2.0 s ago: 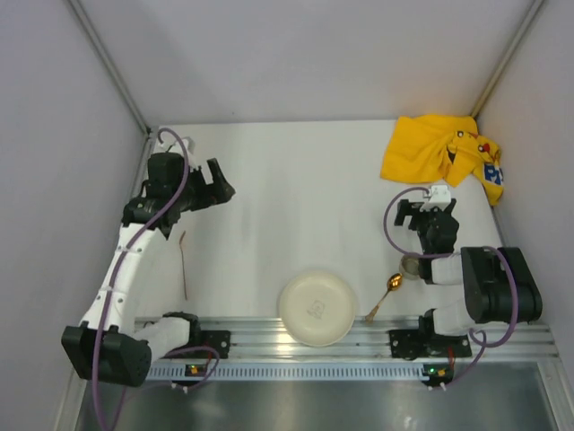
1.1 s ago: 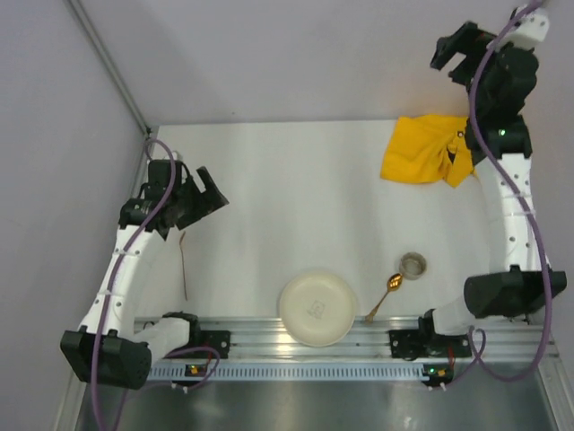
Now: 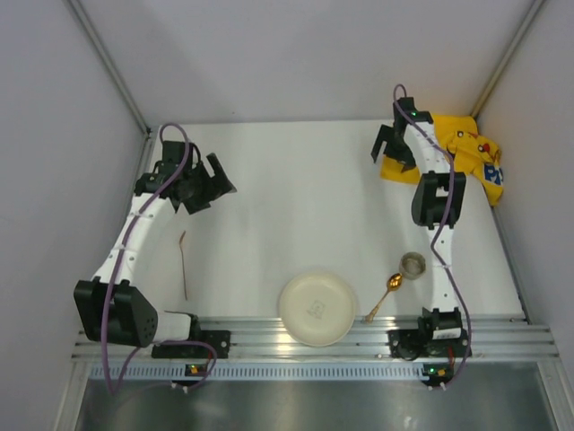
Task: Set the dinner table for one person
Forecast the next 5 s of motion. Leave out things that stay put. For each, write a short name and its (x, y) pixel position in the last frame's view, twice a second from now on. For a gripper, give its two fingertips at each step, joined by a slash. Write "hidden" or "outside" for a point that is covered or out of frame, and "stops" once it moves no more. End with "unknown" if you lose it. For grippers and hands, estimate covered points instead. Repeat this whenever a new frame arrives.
yellow Pikachu placemat: (442, 153) (443, 153) (395, 164) (306, 184) (280, 189) (280, 189) (280, 191) (309, 203) (306, 206) stops
robot's left gripper: (210, 205)/(234, 190) (210, 205)/(233, 190) (206, 206)/(229, 190) (209, 205)/(234, 191) (217, 227)/(241, 215) (214, 226)/(238, 213) (213, 228)/(237, 215) (214, 229)/(238, 218) (197, 231)/(222, 219) (188, 243)/(214, 230) (166, 256)/(190, 239)
robot's right gripper: (375, 163)/(401, 171) (387, 169)/(387, 169) (312, 155)/(312, 155) (291, 120)/(301, 141) (323, 140)/(343, 157) (344, 180)/(367, 187) (353, 188)/(354, 188) (389, 218)/(389, 218) (383, 219)/(383, 219) (368, 213)/(388, 216) (371, 200)/(397, 203)

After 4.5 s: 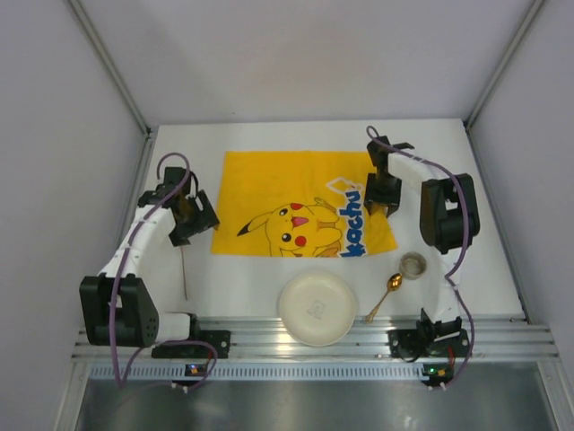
gold fork: (184, 264) (184, 264) (184, 264) (191, 248) (210, 205) (248, 184) (247, 195) (246, 203) (241, 204) stops
small grey cup: (413, 265) (413, 265) (413, 265) (413, 265) (413, 265) (413, 265) (413, 265) (413, 265) (413, 265) (413, 263) (410, 239)
gold spoon: (385, 296) (385, 296) (385, 296) (385, 296) (385, 296) (385, 296) (385, 296) (385, 296) (385, 296) (383, 297) (374, 304)
robot's left gripper: (189, 242)/(215, 229) (167, 255)/(191, 239) (168, 260)/(185, 250) (181, 248)/(181, 248) (204, 193)/(204, 193) (250, 170)/(250, 170) (249, 182)/(249, 182) (238, 192)/(248, 187) (228, 190)/(240, 184) (241, 192)/(252, 187) (243, 202)/(254, 197)
robot's right gripper: (370, 214)/(386, 216) (371, 201)/(397, 204) (374, 209)/(396, 211) (377, 212)/(392, 214) (375, 221)/(388, 223) (376, 224)/(389, 225) (380, 225)/(392, 227) (380, 224)/(395, 226) (417, 235)/(441, 245) (417, 275)/(431, 283) (428, 238)/(428, 239)

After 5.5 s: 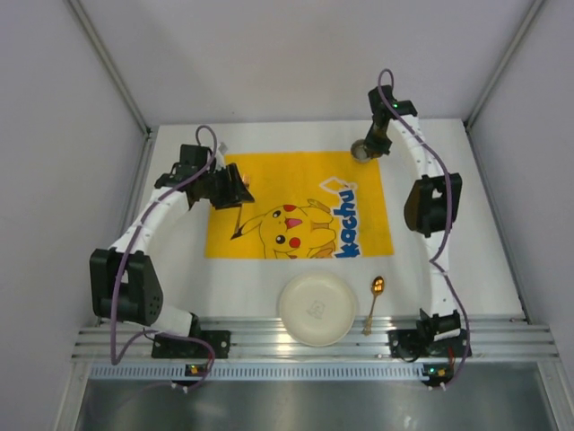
small grey cup: (362, 151) (358, 166) stops
cream round plate: (317, 308) (317, 308) (317, 308) (320, 300) (326, 253) (298, 197) (299, 202) stops
robot's left gripper: (241, 204)/(253, 200) (235, 219)/(248, 214) (269, 265)/(281, 267) (286, 289)/(289, 289) (297, 233)/(297, 233) (267, 200)/(268, 199) (254, 196)/(268, 193) (203, 217)/(230, 205) (181, 240)/(210, 233) (199, 215)/(226, 213) (180, 215)/(207, 210)
robot's right gripper: (371, 157)/(372, 157) (353, 165)/(375, 175) (380, 154)/(411, 166) (398, 206)/(431, 217) (408, 203)/(441, 217) (404, 211)/(437, 224) (395, 208)/(428, 220) (373, 189)/(397, 204) (369, 201)/(394, 213) (378, 221)/(406, 231) (381, 235)/(411, 245)

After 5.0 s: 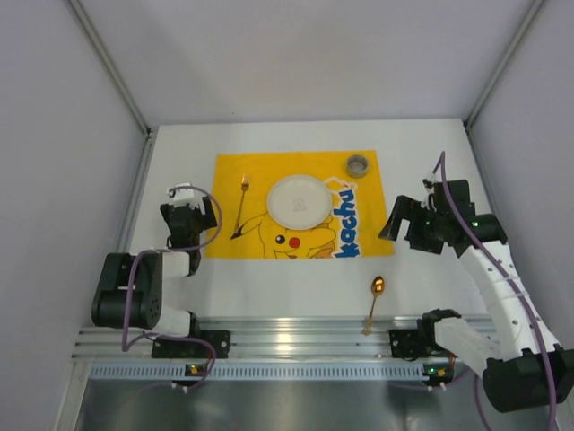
gold spoon: (374, 304) (374, 304) (374, 304) (374, 304) (374, 299) (368, 263) (353, 214) (346, 206) stops
robot's right gripper: (381, 235)/(411, 245) (382, 255)/(412, 266) (368, 283)/(389, 288) (372, 300)/(385, 303) (377, 299)/(378, 300) (371, 257)/(372, 258) (349, 196)/(349, 196) (344, 202)/(345, 202) (346, 200)/(347, 200) (334, 195)/(353, 196) (341, 170)/(363, 170)

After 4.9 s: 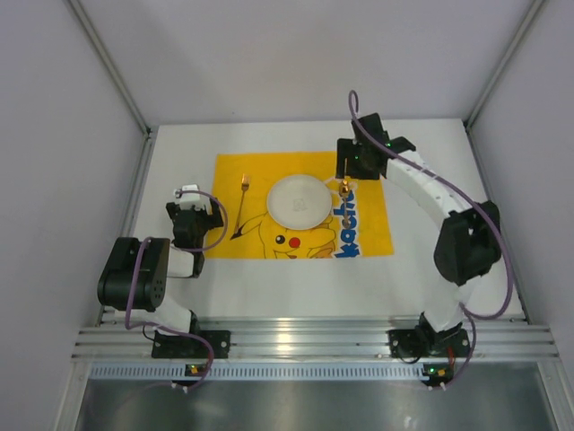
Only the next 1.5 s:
robot's right gripper: (337, 176)/(358, 177) (367, 182)/(401, 180) (408, 216)/(439, 221) (399, 201)/(429, 202)

